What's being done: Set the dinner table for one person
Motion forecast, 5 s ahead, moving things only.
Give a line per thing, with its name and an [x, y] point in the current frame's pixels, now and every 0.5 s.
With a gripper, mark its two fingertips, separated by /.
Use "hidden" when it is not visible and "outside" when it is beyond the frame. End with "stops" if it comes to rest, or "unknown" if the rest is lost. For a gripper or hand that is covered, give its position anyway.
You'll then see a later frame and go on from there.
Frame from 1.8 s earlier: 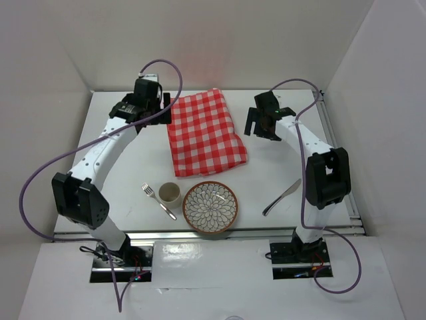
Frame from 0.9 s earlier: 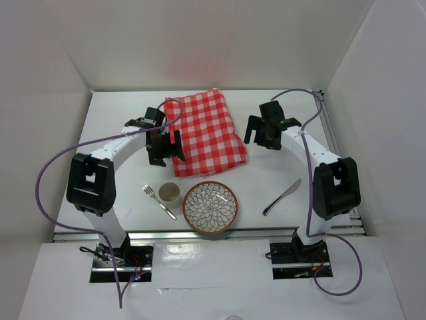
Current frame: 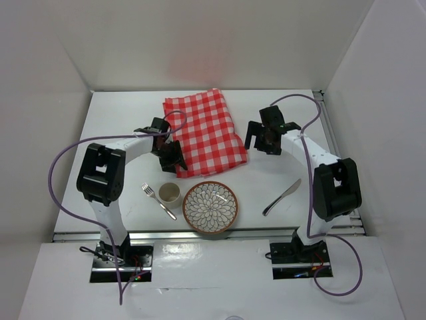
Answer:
red checkered cloth: [204, 135] [210, 124] [207, 125] [206, 126] [205, 124] [212, 89] [214, 118] [208, 137] [207, 139] [209, 138] [218, 133]
robot's left gripper: [178, 172]/[187, 168] [185, 138]/[185, 138] [193, 107]/[193, 107] [195, 100]/[195, 100] [194, 97]/[194, 97] [164, 67]/[164, 67] [156, 108]/[157, 107] [154, 137]/[162, 130] [152, 171]/[165, 162] [163, 171]/[169, 166] [169, 153]/[169, 153]
robot's right gripper: [247, 148]/[267, 152] [247, 156]/[267, 160] [228, 159]/[246, 161] [221, 156]/[237, 162] [222, 157]/[226, 160] [257, 64]/[257, 64] [256, 117]/[268, 118] [266, 136]/[283, 141] [255, 162]/[267, 176] [257, 173]/[255, 194] [262, 164]/[257, 184]

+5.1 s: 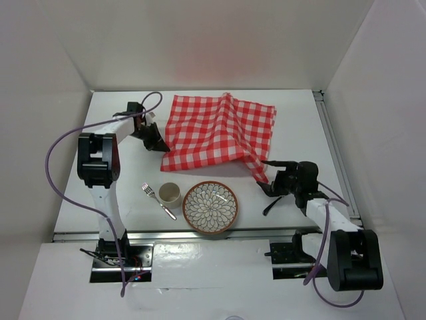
red checkered cloth: [220, 131] [222, 120] [222, 126] [222, 128] [222, 128] [223, 125] [224, 110] [203, 89] [214, 107] [207, 103] [204, 76]
robot's left gripper: [169, 150]/[169, 150] [169, 124]/[170, 123] [156, 149]/[165, 142] [157, 158]/[163, 151] [157, 157]/[164, 150] [163, 158]/[170, 150] [166, 122]/[166, 122] [136, 69]/[136, 69] [127, 61]/[127, 61] [135, 52]/[135, 52] [133, 46]/[133, 46]
robot's right gripper: [263, 161]/[258, 181] [262, 135]/[262, 135] [263, 155]/[263, 155] [262, 154]/[262, 154] [262, 154]/[262, 154] [262, 154]/[262, 154] [265, 127]/[265, 127] [271, 69]/[271, 69] [282, 60]/[282, 60] [266, 53]/[266, 53] [270, 53]/[270, 53]

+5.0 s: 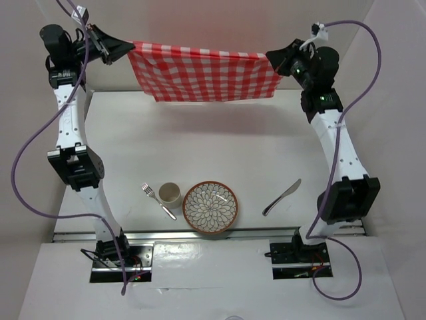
red checkered cloth: [204, 75] [206, 128] [205, 135] [205, 135] [205, 135] [205, 135] [204, 135] [204, 137] [208, 133] stops
robot's left gripper: [133, 46]/[133, 46] [145, 137]/[151, 126] [134, 148]/[146, 138] [123, 153]/[133, 145] [136, 124]/[147, 116] [142, 124]/[153, 116] [150, 122]/[155, 118] [154, 123]/[154, 123] [150, 112]/[150, 112] [144, 138]/[152, 132] [142, 147]/[150, 140]
robot's right gripper: [270, 53]/[270, 53] [263, 151]/[276, 158] [267, 140]/[277, 146] [262, 155]/[272, 160] [259, 118]/[266, 121] [252, 112]/[259, 115] [253, 115]/[257, 117] [255, 118]/[255, 118] [263, 107]/[263, 107] [269, 104]/[269, 104] [267, 106]/[268, 106]

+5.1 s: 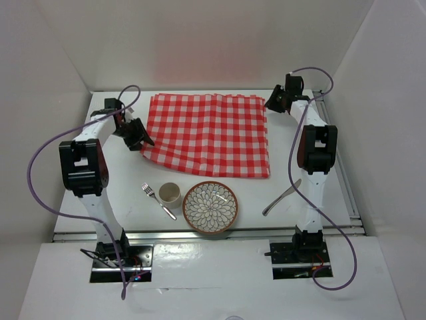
robot's left gripper: [147, 149]/[154, 144] [150, 132]/[150, 132] [142, 164]/[144, 162] [141, 148]/[143, 147] [131, 134]/[134, 133] [151, 163]/[151, 163] [153, 165]/[153, 165] [157, 158]/[157, 158] [158, 169]/[158, 169] [155, 173]/[155, 173] [144, 144]/[145, 143]
robot's right gripper: [264, 106]/[268, 108] [233, 133]/[243, 136] [226, 151]/[236, 152] [227, 148]/[238, 150] [227, 143]/[235, 145] [236, 159]/[242, 161] [244, 161]/[249, 164] [246, 154]/[251, 157] [251, 157]/[256, 160] [255, 170]/[261, 173] [254, 138]/[268, 144]

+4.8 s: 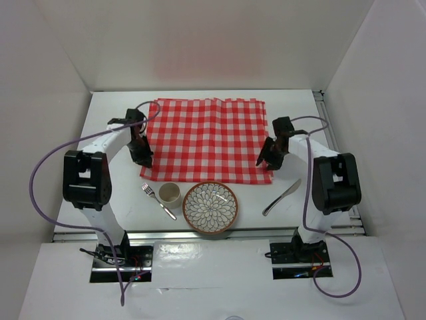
floral patterned plate: [210, 207] [210, 207] [210, 207] [215, 202] [223, 191] [223, 169] [214, 153] [205, 137] stops
robot's left gripper: [150, 166]/[151, 166] [134, 131]/[136, 130] [138, 133]/[141, 132] [140, 134]/[142, 133] [140, 133]/[143, 132] [141, 128]/[143, 127] [141, 132]/[144, 131] [139, 138]/[144, 136] [141, 162]/[152, 158] [152, 187]/[163, 184] [152, 187]/[163, 184]
robot's right gripper: [257, 164]/[266, 168] [238, 171]/[254, 175] [226, 208]/[239, 212] [225, 208]/[229, 210] [235, 202]/[237, 202] [246, 144]/[247, 145] [228, 138]/[229, 139] [220, 142]/[221, 143] [212, 134]/[225, 143] [235, 112]/[253, 121] [204, 152]/[223, 151]

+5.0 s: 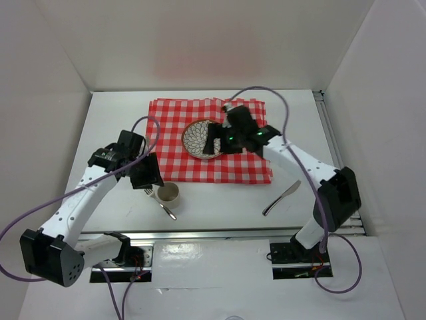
beige cup: [168, 195] [168, 195] [183, 163] [228, 103] [244, 104] [255, 106] [252, 109] stops
robot's left gripper: [152, 186]/[163, 184] [119, 159]/[130, 152] [120, 164]/[130, 158] [127, 166]/[137, 160] [129, 170]/[139, 165] [131, 171]/[140, 166] [133, 171]/[142, 166] [138, 186]/[149, 180] [145, 209]/[154, 203] [151, 209]/[159, 204] [153, 207]/[155, 206]
robot's right gripper: [203, 152]/[222, 151] [169, 196]/[186, 187] [179, 190]/[179, 190] [237, 104]/[237, 104] [258, 112]/[259, 112] [263, 109]/[264, 109] [256, 109]/[264, 112] [248, 88]/[266, 94] [252, 73]/[275, 78] [253, 137]/[274, 142] [262, 130]/[282, 137]

